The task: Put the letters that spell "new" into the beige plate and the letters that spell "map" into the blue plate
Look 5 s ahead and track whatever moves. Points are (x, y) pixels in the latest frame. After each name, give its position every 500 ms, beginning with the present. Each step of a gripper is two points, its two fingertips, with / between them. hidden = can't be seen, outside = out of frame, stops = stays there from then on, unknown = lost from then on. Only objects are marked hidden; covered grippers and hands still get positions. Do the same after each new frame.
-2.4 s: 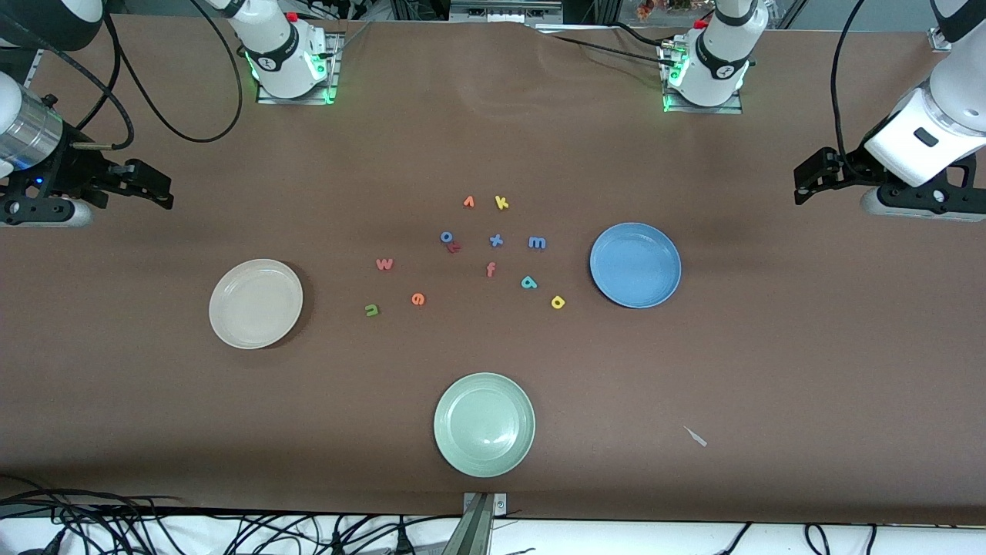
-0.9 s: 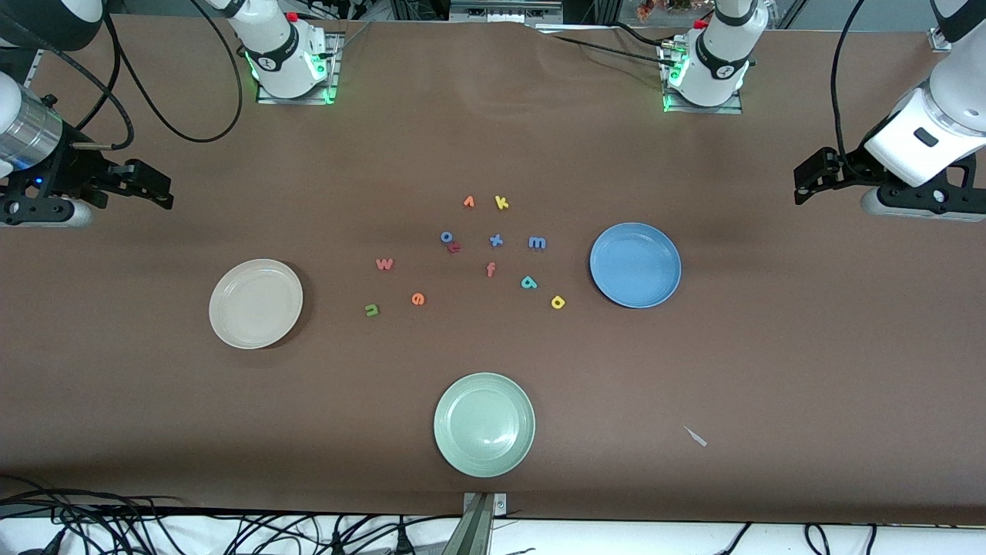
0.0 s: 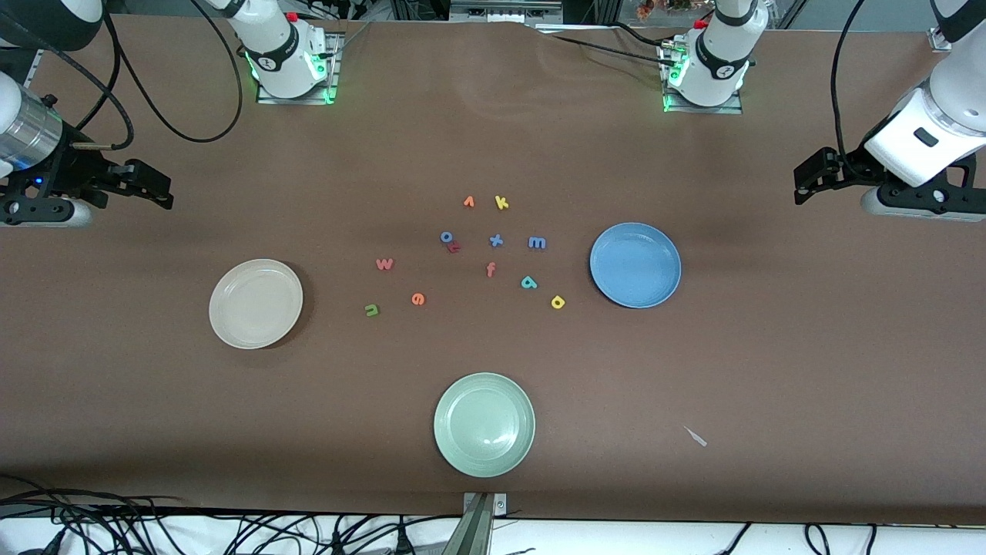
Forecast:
robot's right gripper: (109, 204)/(168, 204) (109, 204)/(169, 204) (109, 204)/(169, 204) (109, 203)/(169, 204) (110, 203)/(169, 204) (110, 203)/(169, 204) (110, 203)/(169, 204) (110, 203)/(169, 204) (116, 207)/(175, 207) (141, 213)/(198, 212) (181, 218)/(237, 212)

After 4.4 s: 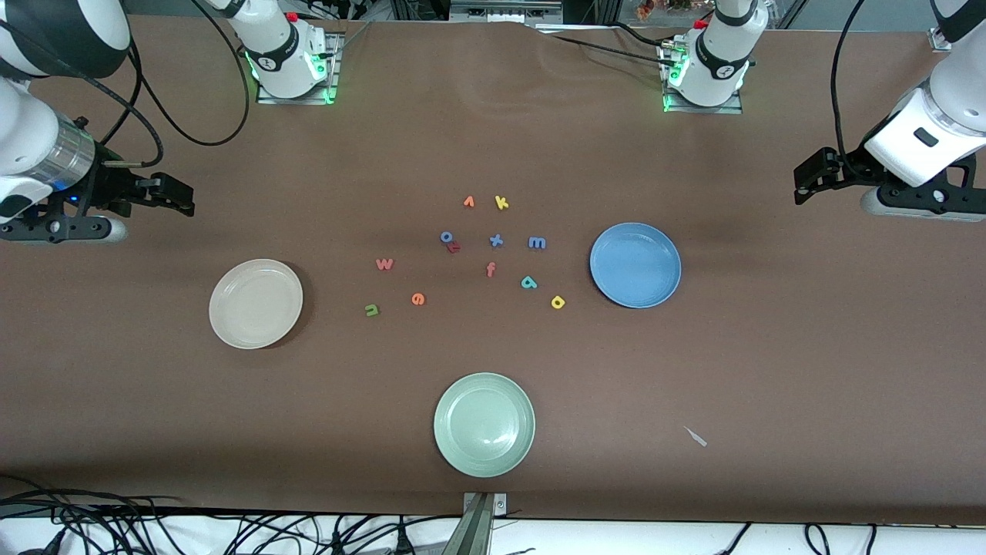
robot's left gripper: (798, 199)/(861, 204) (798, 199)/(861, 204) (798, 199)/(861, 204) (798, 199)/(861, 204) (798, 199)/(862, 204) (798, 199)/(862, 204) (798, 199)/(861, 204) (777, 199)/(840, 206) (675, 224)/(727, 240) (602, 251)/(652, 254) (552, 260)/(596, 247)
robot's right gripper: (133, 212)/(190, 211) (174, 216)/(231, 210) (219, 231)/(272, 222) (272, 272)/(320, 261) (303, 299)/(347, 288) (327, 311)/(368, 300) (343, 312)/(383, 301) (348, 316)/(386, 306) (354, 316)/(384, 308) (360, 315)/(383, 309) (365, 314)/(381, 310)

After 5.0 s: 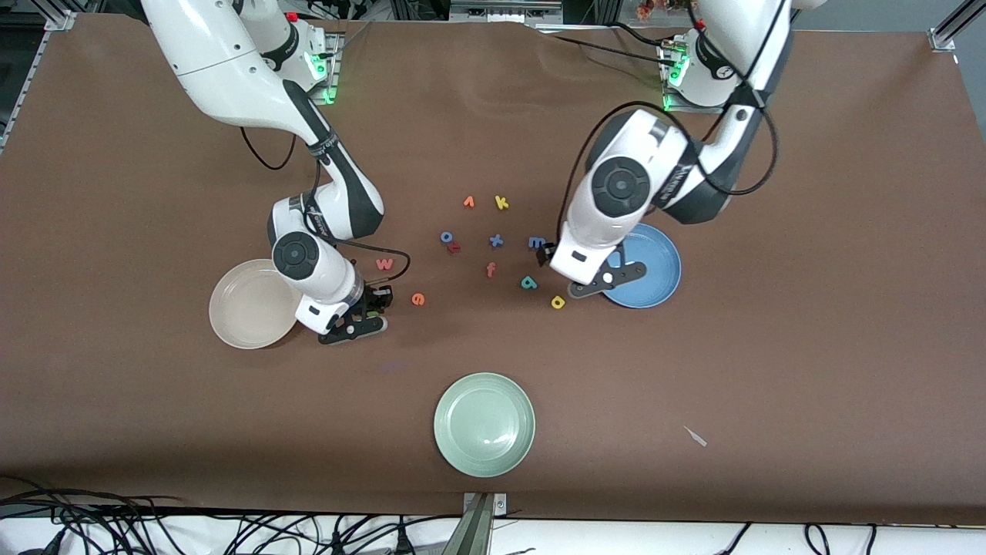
green letter n: (371, 310) (371, 310) (366, 313) (335, 314) hidden hidden hidden hidden (273, 308) stops
robot's left gripper: (549, 261)/(592, 247) (520, 272)/(556, 252) (515, 282)/(546, 262) (519, 286)/(539, 272) (521, 286)/(537, 275) (523, 285)/(532, 279) (542, 281)/(553, 275) (595, 281)/(607, 278) (613, 267)/(625, 266) (610, 267)/(635, 265) (572, 282)/(616, 282)
robot's right gripper: (365, 314)/(381, 310) (368, 313)/(379, 310) (362, 313)/(373, 310) (331, 314)/(343, 311) (287, 311)/(300, 308) (261, 309)/(277, 304) (275, 309)/(317, 301) (325, 300)/(366, 301) (359, 299)/(399, 307) (381, 297)/(419, 306) (389, 297)/(427, 304)

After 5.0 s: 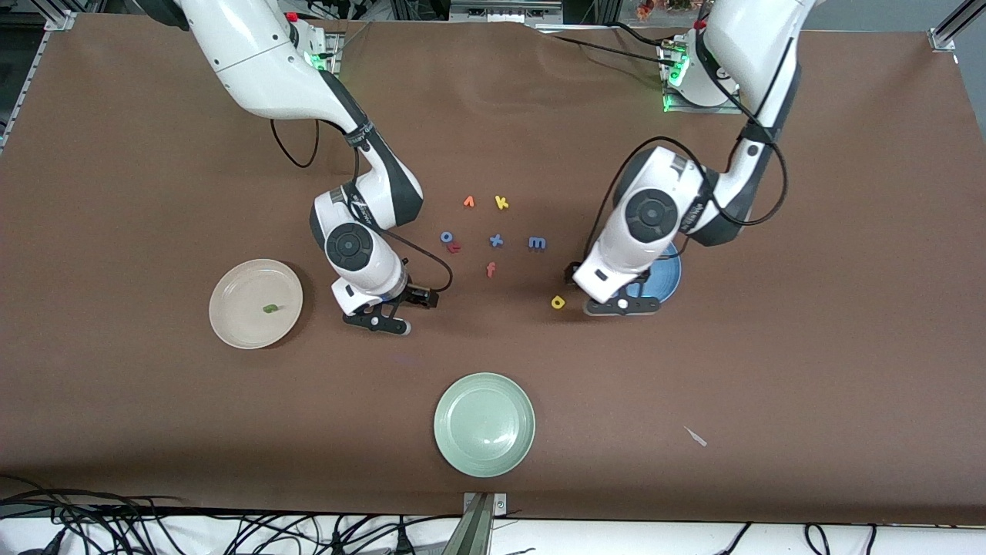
robot's left gripper: (578, 283)/(621, 282) (542, 276)/(583, 285) (546, 286)/(582, 303) (543, 291)/(576, 309) (550, 299)/(564, 307) (569, 300)/(580, 306) (627, 268)/(638, 275) (631, 247)/(641, 254) (626, 239)/(651, 255) (595, 218)/(638, 233) (568, 227)/(611, 222)
robot's right gripper: (388, 296)/(426, 304) (394, 297)/(429, 304) (402, 297)/(430, 302) (406, 298)/(427, 303) (409, 300)/(423, 302) (410, 300)/(421, 303) (374, 304)/(387, 305) (326, 302)/(338, 301) (281, 299)/(294, 295) (248, 302)/(262, 298) (244, 304)/(278, 295)

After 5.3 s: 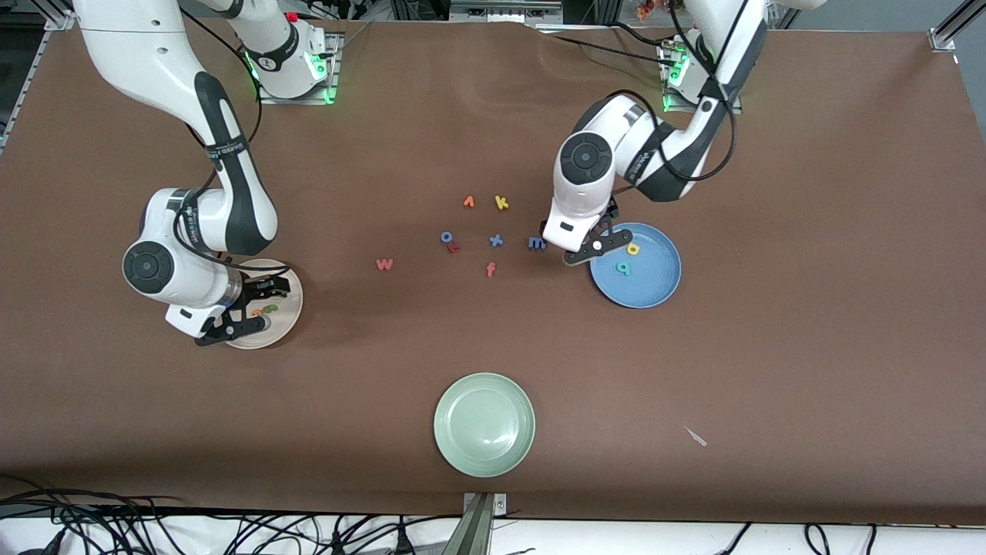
robot's left gripper: (557, 238)/(596, 223) (531, 253)/(551, 221) (531, 262)/(540, 227) (535, 259)/(541, 225) (536, 253)/(539, 234) (533, 249)/(534, 239) (529, 256)/(531, 246) (578, 259)/(584, 249) (620, 255)/(630, 247) (631, 248)/(642, 241) (653, 262)/(664, 257)
robot's right gripper: (242, 305)/(282, 294) (279, 296)/(319, 286) (321, 281)/(359, 266) (336, 272)/(373, 252) (346, 275)/(373, 245) (366, 272)/(387, 239) (373, 280)/(387, 245) (376, 279)/(387, 247) (380, 273)/(386, 256) (382, 271)/(385, 260) (366, 279)/(371, 269)

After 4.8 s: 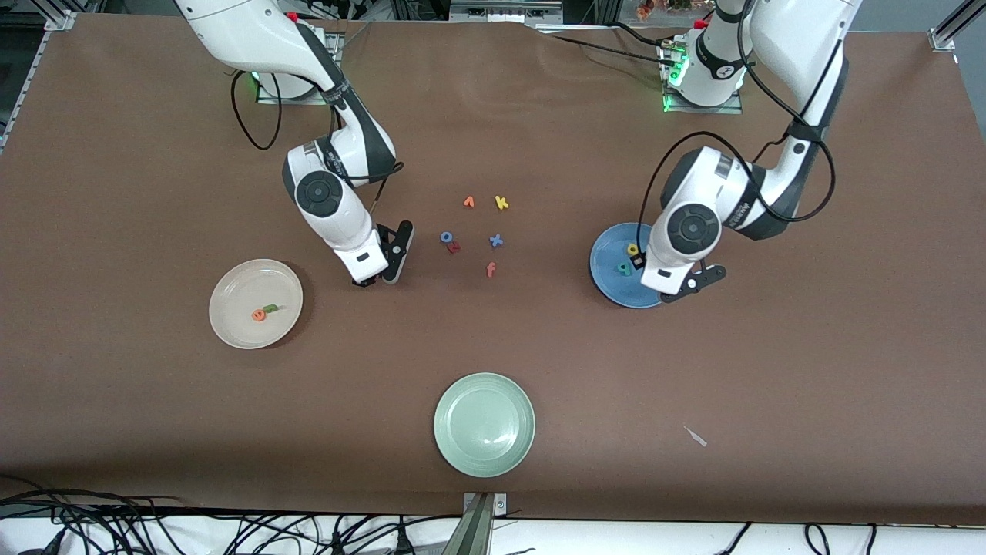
robot's left gripper: (654, 256)/(665, 251) (641, 269)/(652, 265) (635, 279)/(646, 275) (627, 279)/(649, 274) (640, 276)/(685, 271) (680, 233)/(737, 237) (777, 201)/(843, 213) (781, 180)/(842, 192) stops
robot's right gripper: (379, 276)/(383, 265) (327, 294)/(334, 284) (269, 305)/(278, 295) (248, 307)/(264, 293) (246, 310)/(279, 282) (254, 303)/(290, 280) (260, 282)/(302, 270) (250, 258)/(298, 249) (199, 222)/(254, 217) (145, 200)/(204, 199) (123, 192)/(183, 191)

